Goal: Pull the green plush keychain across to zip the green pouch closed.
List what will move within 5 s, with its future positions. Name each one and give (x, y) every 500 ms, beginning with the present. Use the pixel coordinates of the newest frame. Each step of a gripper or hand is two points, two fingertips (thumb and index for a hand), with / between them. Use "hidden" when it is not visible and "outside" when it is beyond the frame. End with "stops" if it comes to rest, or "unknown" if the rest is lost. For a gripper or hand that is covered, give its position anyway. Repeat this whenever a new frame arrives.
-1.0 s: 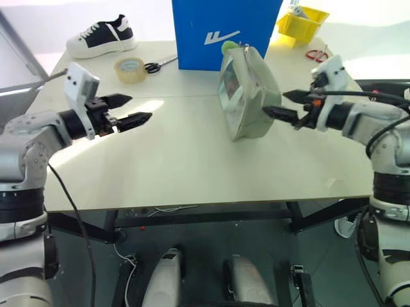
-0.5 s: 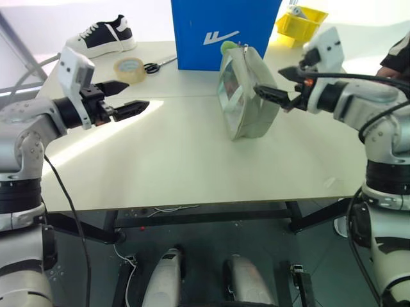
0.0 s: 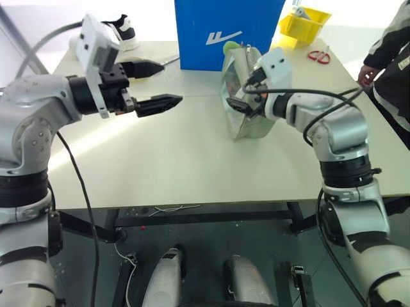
green pouch with clear window: (250, 93) (244, 92) (205, 120) stops
green plush keychain: (232, 49) (224, 49) (153, 92) (153, 99) (152, 100) (152, 101) (152, 102) (153, 94) (155, 83) (181, 93) (181, 91)
left gripper: (165, 67)/(183, 97) (163, 67)/(182, 97) (143, 77)/(163, 102) (142, 76)/(162, 101) (113, 82)/(136, 95) (115, 86)/(137, 97) (130, 86)/(151, 97) (139, 84)/(152, 91) (147, 77)/(152, 80) (172, 82)/(181, 91) (145, 104)/(161, 120)
right gripper: (244, 84)/(225, 99) (245, 87)/(236, 95) (243, 107)/(234, 116) (245, 106)/(238, 114) (241, 104)/(236, 119) (252, 101)/(247, 122) (252, 111)/(249, 116) stops
human hand: (368, 84)/(361, 87) (380, 100)/(373, 102) outside (409, 110)/(406, 114) (383, 88)/(376, 91) (389, 97)/(382, 99) outside outside (377, 86)/(368, 88) (396, 100)/(388, 102) (404, 106)/(398, 109)

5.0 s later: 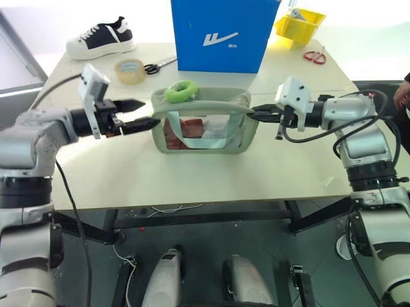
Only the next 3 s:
green plush keychain: (181, 91) (182, 91) (179, 89) (180, 89) (211, 71) (288, 97) (260, 131)
left gripper: (145, 104)/(161, 120) (163, 115)/(166, 118) (161, 114)/(164, 117) (163, 114)/(165, 116) (163, 114)/(165, 117) (168, 114)/(171, 117) (163, 113)/(167, 115)
right gripper: (250, 109)/(246, 114) (250, 109)/(246, 114) (225, 56)/(215, 89) (173, 75)/(164, 100) (206, 70)/(203, 76) (278, 91)/(274, 96) (250, 120)/(247, 124)
human hand: (404, 106)/(398, 109) (381, 86)/(372, 89) (400, 99)/(393, 102) (407, 106)/(402, 109) (387, 90)/(381, 93) (397, 104)/(389, 108) (402, 104)/(395, 108)

